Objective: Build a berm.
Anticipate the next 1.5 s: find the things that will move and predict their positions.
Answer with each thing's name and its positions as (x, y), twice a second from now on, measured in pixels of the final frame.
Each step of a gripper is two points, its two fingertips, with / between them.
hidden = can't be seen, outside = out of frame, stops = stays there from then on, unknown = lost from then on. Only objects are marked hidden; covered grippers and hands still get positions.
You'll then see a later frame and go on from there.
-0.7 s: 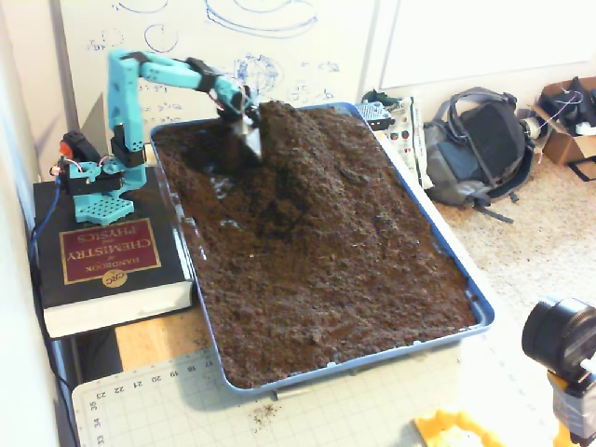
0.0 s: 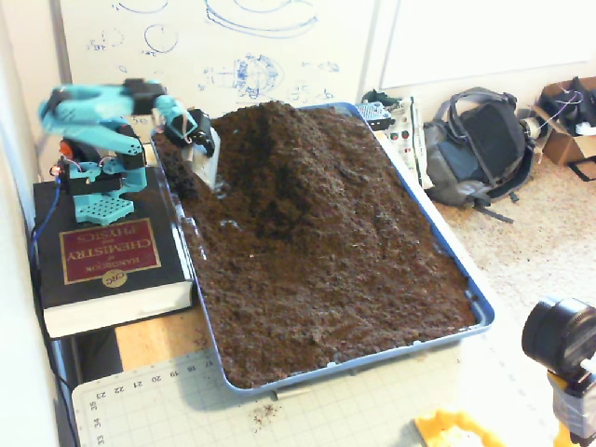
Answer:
robot gripper with scoop: (211, 190)/(215, 184) (210, 223)/(213, 218) (203, 226)/(206, 220) (195, 228)/(198, 223)

